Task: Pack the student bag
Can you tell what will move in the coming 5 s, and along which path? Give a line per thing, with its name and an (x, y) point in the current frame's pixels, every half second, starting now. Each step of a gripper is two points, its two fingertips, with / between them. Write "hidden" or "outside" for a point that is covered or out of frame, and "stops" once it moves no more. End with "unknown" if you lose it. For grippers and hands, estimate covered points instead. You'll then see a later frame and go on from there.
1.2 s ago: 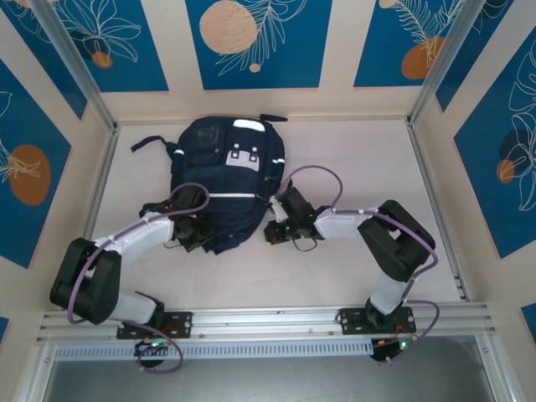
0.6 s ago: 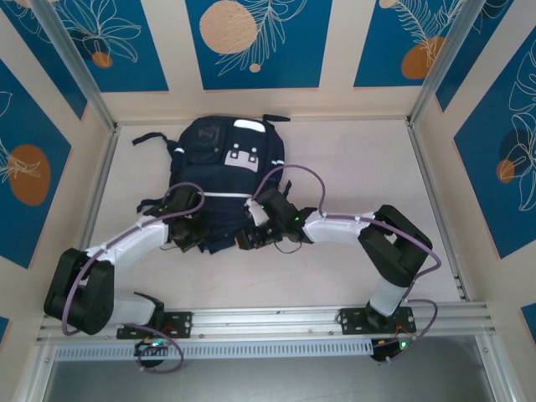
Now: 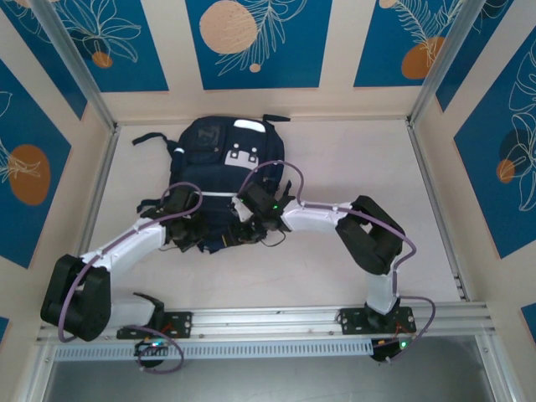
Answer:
navy blue backpack: (226, 181) (226, 181) (224, 182) (221, 183) (220, 183) (219, 183) (219, 183) (225, 185) (239, 190) (253, 196) (262, 204)
robot's left gripper: (202, 236)/(202, 236) (200, 237)/(200, 237) (191, 235)/(191, 234) (184, 240)/(202, 225) (202, 239)/(217, 226) (210, 232)/(210, 232) (205, 231)/(205, 231) (205, 231)/(205, 231) (223, 233)/(223, 233) (266, 246)/(266, 246) (287, 253)/(287, 253)
robot's right gripper: (226, 243)/(234, 242) (229, 242)/(230, 242) (248, 237)/(248, 237) (237, 242)/(237, 242) (228, 244)/(229, 244) (234, 246)/(234, 246) (250, 235)/(251, 235) (266, 220)/(266, 220) (281, 216)/(281, 216) (313, 212)/(323, 217) (339, 208)/(356, 215)

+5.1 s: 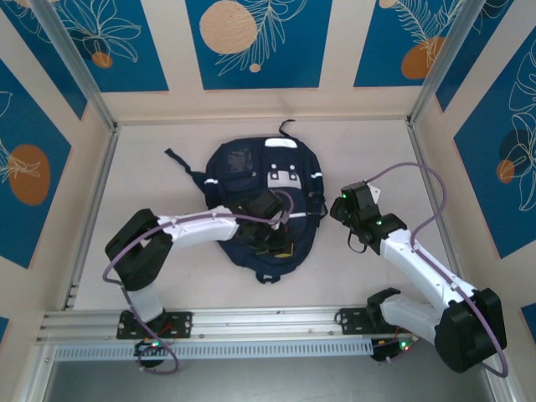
robot's left gripper: (290, 256)/(290, 256) (280, 249)/(304, 254) (196, 189)/(229, 198) (155, 185)/(187, 185) (159, 197)/(188, 198) (162, 194)/(190, 196) stops
robot's right gripper: (340, 206)/(357, 214) (328, 201)/(357, 206) (329, 191)/(359, 192) (338, 185)/(369, 181) (348, 191)/(376, 191) (343, 198)/(368, 198) (336, 184)/(362, 182) stops

